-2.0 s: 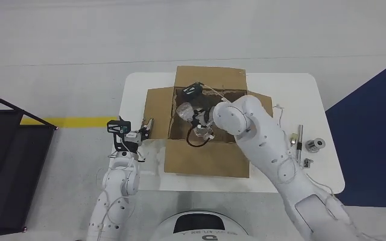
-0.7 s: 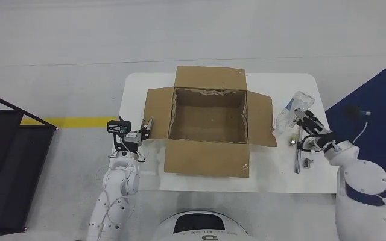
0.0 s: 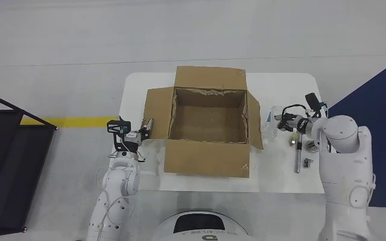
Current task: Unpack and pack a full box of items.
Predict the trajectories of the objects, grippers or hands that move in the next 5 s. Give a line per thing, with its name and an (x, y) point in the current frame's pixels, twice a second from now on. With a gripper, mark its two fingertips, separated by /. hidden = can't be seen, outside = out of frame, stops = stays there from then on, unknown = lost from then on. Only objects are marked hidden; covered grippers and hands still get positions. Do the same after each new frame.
open cardboard box: (209, 120) (209, 120) (209, 120) (199, 119) (194, 120) stops
clear plastic bottle with blue label: (271, 124) hidden (282, 139) (284, 139) stops
robot's right gripper: (276, 117)/(278, 120) (273, 116)/(285, 131) (267, 105)/(288, 126) (219, 104)/(248, 117) (202, 115)/(232, 125) (213, 104)/(243, 111) (215, 103)/(245, 112) (215, 103)/(245, 112) (253, 113)/(276, 131) (264, 120)/(286, 139) (316, 141)/(330, 158)

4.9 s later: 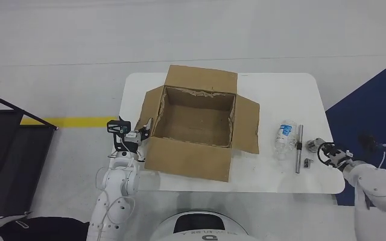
small metal bracket: (308, 163) (308, 163) (308, 163) (310, 163) (310, 160) (306, 152) (280, 144) (220, 128) (205, 111) stops
robot's right gripper: (317, 137)/(332, 158) (312, 151)/(323, 159) (306, 157)/(316, 163) (307, 160)/(312, 163) (310, 154)/(313, 157) (304, 144)/(304, 146) (282, 132)/(281, 134) (214, 118)/(216, 120) (201, 99)/(204, 101) (202, 101)/(205, 103) (202, 106)/(205, 108)

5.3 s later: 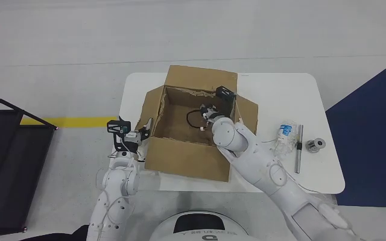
small metal bracket: (204, 111) (195, 112) stops
short steel cylinder: (315, 145) (315, 145) (315, 145) (315, 145) (315, 145) (315, 145) (315, 145) (315, 144) (321, 137) (303, 134) (280, 121)
robot's right gripper: (201, 104)/(206, 106) (198, 102)/(205, 106) (253, 108)/(256, 110) (314, 123)/(308, 129) (314, 124)/(318, 135) (318, 128)/(339, 152) (310, 128)/(335, 152) (316, 132)/(329, 145) (329, 127)/(331, 136) (309, 122)/(306, 130) (284, 109)/(283, 115)

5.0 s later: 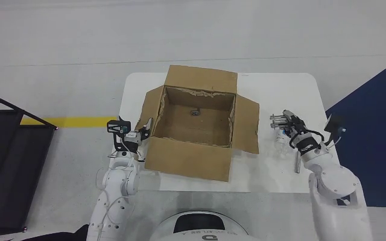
short steel cylinder: (280, 121) (221, 116) (199, 113) (205, 115) (203, 116) (200, 123) (199, 130) stops
robot's right gripper: (284, 109)/(283, 115) (216, 103)/(222, 107) (197, 98)/(205, 102) (205, 97)/(214, 102) (202, 98)/(214, 103) (199, 98)/(213, 104) (243, 90)/(251, 102) (281, 95)/(282, 121) (297, 112)/(306, 139) (280, 117)/(300, 143) (267, 121)/(292, 143)

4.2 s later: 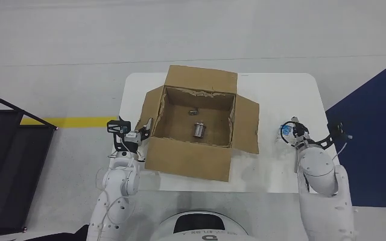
clear plastic bottle with blue label: (285, 139) (284, 138) (283, 138) (281, 138) (279, 136) (278, 132) (273, 123) (255, 121) (224, 122) (213, 119) (212, 121)
robot's right gripper: (293, 115)/(306, 143) (272, 120)/(295, 144) (278, 122)/(301, 147) (269, 126)/(294, 147) (264, 124)/(288, 145) (268, 126)/(282, 137) (279, 113)/(286, 127) (243, 122)/(252, 127) (215, 121)/(229, 125) (205, 113)/(220, 119) (203, 120)/(220, 125)

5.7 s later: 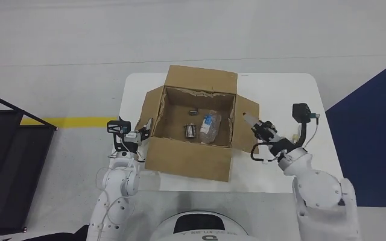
small brass fitting: (294, 140) (294, 140) (294, 140) (294, 140) (294, 140) hidden hidden hidden hidden (268, 122) (244, 125)
robot's right gripper: (243, 113)/(262, 125) (301, 119)/(308, 141) (294, 112)/(308, 137) (289, 116)/(304, 137) (292, 115)/(308, 137) (289, 117)/(305, 139) (287, 121)/(299, 135) (286, 125)/(294, 133) (285, 125)/(287, 127) (262, 114)/(263, 116) (249, 119)/(250, 120)

